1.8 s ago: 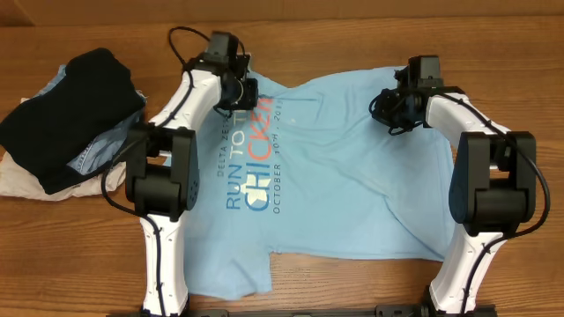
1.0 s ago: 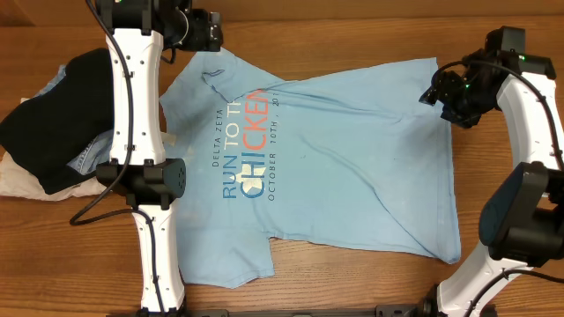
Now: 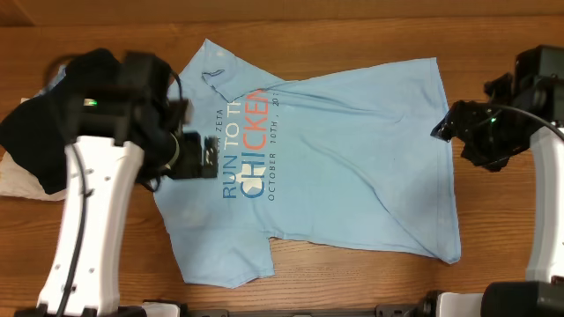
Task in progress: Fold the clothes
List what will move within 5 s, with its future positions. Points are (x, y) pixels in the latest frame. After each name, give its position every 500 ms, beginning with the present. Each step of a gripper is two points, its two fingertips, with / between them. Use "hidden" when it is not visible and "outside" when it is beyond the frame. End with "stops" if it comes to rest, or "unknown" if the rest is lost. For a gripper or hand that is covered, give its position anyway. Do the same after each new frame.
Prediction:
robot's left gripper: (165, 174)/(215, 169) (197, 278)/(238, 262) (212, 284)/(223, 278) (208, 248)/(213, 246) (206, 247)/(212, 244) (205, 247)/(212, 244) (205, 249)/(211, 246) (198, 207)/(205, 204) (240, 259)/(265, 257) (233, 262)/(263, 261) (248, 264)/(248, 264)
robot's right gripper: (431, 136)/(461, 154) (422, 153)/(450, 172) (422, 152)/(450, 170) (452, 172)/(480, 199) (422, 237)/(431, 250) (412, 237)/(424, 258) (424, 243)/(424, 243) (427, 215)/(427, 215) (420, 210)/(427, 220) (419, 210)/(427, 220) (419, 218)/(427, 229)

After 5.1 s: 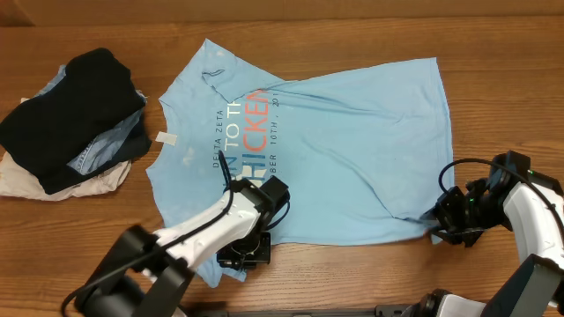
light blue printed T-shirt: (298, 159) (298, 160) (298, 160) (297, 157) (295, 147) (294, 139) (294, 137) stops
robot's left gripper: (243, 269)/(243, 269) (234, 252)/(234, 252) (221, 244)/(222, 244) (221, 243)/(221, 243) (235, 203)/(235, 203) (229, 173)/(230, 173) (220, 196)/(248, 196) (224, 228)/(244, 226) (218, 225)/(218, 225) (187, 147)/(190, 147) (172, 150)/(201, 151)
robot's right gripper: (421, 219)/(430, 231) (412, 234)/(427, 257) (418, 243)/(430, 264) (442, 231)/(442, 233) (445, 196)/(445, 196) (432, 169)/(432, 169) (412, 155)/(425, 181) (410, 157)/(424, 183) (410, 158)/(423, 184) (409, 158)/(423, 185) (408, 162)/(423, 188)

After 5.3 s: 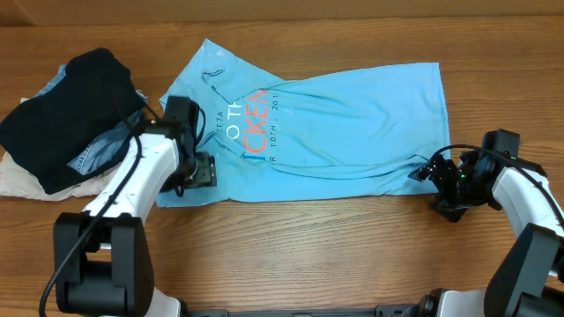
robot's left gripper: (175, 183)/(207, 179) (179, 203)/(205, 198) (168, 206)/(193, 199) (162, 209)/(190, 201) (162, 209)/(190, 202) (192, 109)/(227, 103) (227, 104)/(248, 89) (235, 104)/(246, 95) (236, 102)/(236, 101) stops
robot's right gripper: (409, 176)/(429, 204) (439, 179)/(445, 189) (451, 187)/(460, 204) (408, 158)/(409, 159) (436, 128)/(440, 136) (439, 75)/(452, 90) (446, 66)/(459, 85) (449, 71)/(463, 92) (452, 72)/(464, 88) (445, 66)/(458, 81) (418, 72)/(430, 83)

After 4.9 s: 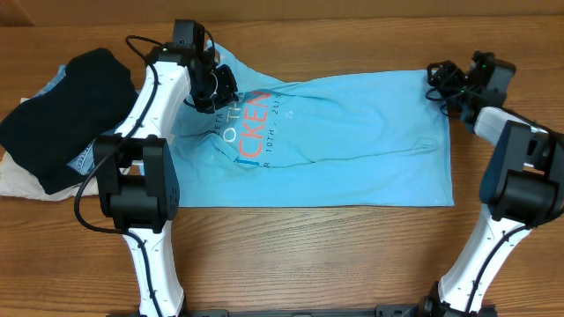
light blue printed T-shirt: (299, 138) (299, 138) (299, 138) (299, 138) (299, 138) (299, 138) (297, 142) (293, 148) (293, 150) stops
robot's left gripper: (236, 99)/(237, 99) (236, 99)/(237, 99) (236, 103)/(236, 103) (236, 103)/(236, 103) (236, 103)/(236, 103) (237, 103)/(237, 103) (231, 109)/(231, 109) (217, 122)/(217, 122) (211, 138)/(211, 138) stops
robot's right gripper: (427, 69)/(441, 83) (429, 79)/(433, 83) (437, 73)/(446, 87) (426, 73)/(440, 84) (430, 77)/(439, 84) (434, 86)/(436, 87) (446, 82)/(446, 82) (450, 121)/(450, 121) (444, 133)/(460, 148) (436, 116)/(446, 124) (438, 119)/(448, 128)

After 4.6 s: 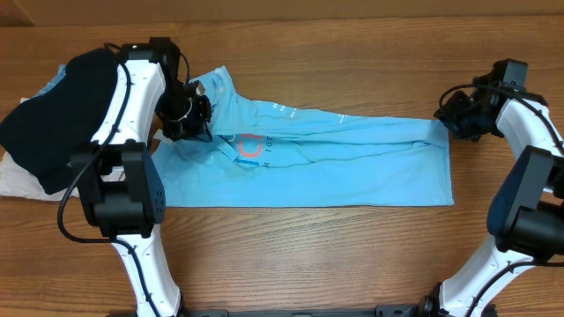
robot's left gripper: (210, 140)/(210, 140) (210, 139)/(211, 139) (210, 139)/(211, 139) (209, 145)/(209, 145) (210, 159)/(210, 159) (199, 157)/(224, 152) (204, 110)/(228, 106) (218, 128)/(219, 128) (199, 125)/(219, 122) (214, 135)/(217, 135) (200, 133)/(206, 133)
robot's right gripper: (435, 116)/(446, 124) (437, 123)/(440, 126) (444, 132)/(444, 132) (454, 166)/(457, 168) (449, 160)/(465, 171) (448, 158)/(464, 170) (447, 155)/(463, 168) stops

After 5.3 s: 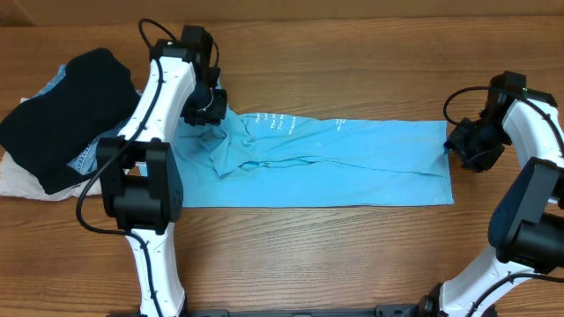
robot's left gripper: (206, 124)/(217, 124) (213, 129)/(217, 129) (206, 144)/(206, 144) (178, 160)/(178, 160) (173, 160)/(174, 160) (147, 162)/(173, 160) (169, 142)/(193, 138) (161, 138)/(186, 134) stops
robot's right gripper: (445, 154)/(461, 166) (445, 154)/(461, 166) (445, 154)/(461, 166) (445, 154)/(461, 166) (445, 154)/(461, 166) (442, 152)/(460, 166) (337, 139)/(350, 145) (220, 164)/(236, 164) (215, 175)/(229, 177) (227, 169)/(227, 169) (252, 176)/(252, 176)

